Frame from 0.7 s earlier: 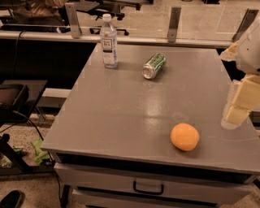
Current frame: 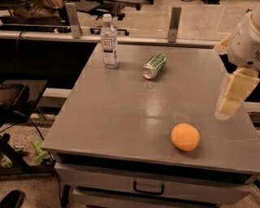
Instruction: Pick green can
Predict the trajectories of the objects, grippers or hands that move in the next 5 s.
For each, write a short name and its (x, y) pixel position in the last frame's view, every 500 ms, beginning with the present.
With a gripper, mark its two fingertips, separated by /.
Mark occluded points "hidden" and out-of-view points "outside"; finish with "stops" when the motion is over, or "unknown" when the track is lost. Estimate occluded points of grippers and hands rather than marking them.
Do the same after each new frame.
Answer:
robot gripper: (221, 118)/(213, 50) (209, 101)/(198, 40) (197, 84)/(183, 31) (187, 76)/(165, 30) (179, 73)/(152, 31) (176, 73)/(144, 38) (175, 73)/(138, 44) (172, 73)/(136, 49) (166, 72)/(140, 56) (161, 70)/(145, 61) (161, 68)/(145, 58)

